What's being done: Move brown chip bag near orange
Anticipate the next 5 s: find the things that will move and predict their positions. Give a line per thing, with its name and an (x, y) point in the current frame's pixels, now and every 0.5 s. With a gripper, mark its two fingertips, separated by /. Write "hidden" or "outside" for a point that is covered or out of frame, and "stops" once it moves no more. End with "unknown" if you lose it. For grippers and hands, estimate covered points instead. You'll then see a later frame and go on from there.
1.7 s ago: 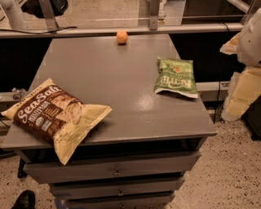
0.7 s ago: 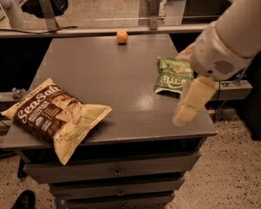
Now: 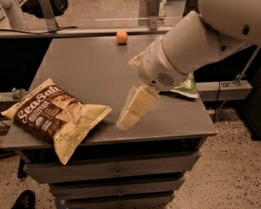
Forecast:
brown Sea Salt chip bag: (55, 116) (55, 116) (55, 116) (55, 116) (55, 114) (56, 110) (67, 101) (77, 95) (85, 90) (104, 79) (136, 64)
robot gripper: (120, 127)/(130, 63) (91, 139)/(105, 74) (71, 150)/(87, 85) (56, 156)/(76, 92) (55, 149)/(72, 96) (60, 136)/(70, 102) (72, 116)/(77, 99) (81, 105)/(85, 93) (87, 99)/(91, 87) (103, 88)/(108, 76) (134, 72)/(140, 61)

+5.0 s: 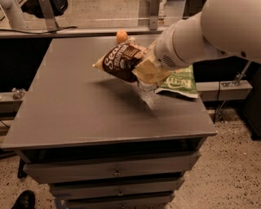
brown Sea Salt chip bag: (136, 64) (148, 56) (160, 49) (168, 39) (171, 33) (170, 27) (165, 24) (159, 24) (154, 27) (152, 30) (150, 34)
robot gripper: (134, 72)/(140, 61) (146, 63)/(152, 53) (158, 54)/(164, 44) (164, 43)/(169, 35) (166, 36)/(170, 29) (163, 29)/(168, 23) (158, 26)/(163, 20) (153, 25)/(157, 20) (147, 28)/(152, 22) (146, 31)/(150, 26) (144, 35)/(148, 29)

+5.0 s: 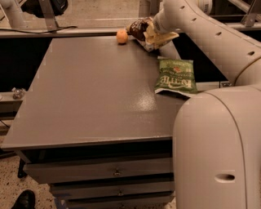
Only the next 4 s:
brown Sea Salt chip bag: (150, 34) (150, 37) (149, 39) (149, 41) stops
robot gripper: (144, 35)/(148, 29) (141, 39)/(147, 29) (138, 42)/(145, 30) (137, 43)/(145, 29) (141, 38)/(151, 26) (145, 32)/(156, 22) (155, 31)/(170, 19) (168, 37)/(190, 17) (186, 52)/(210, 20)

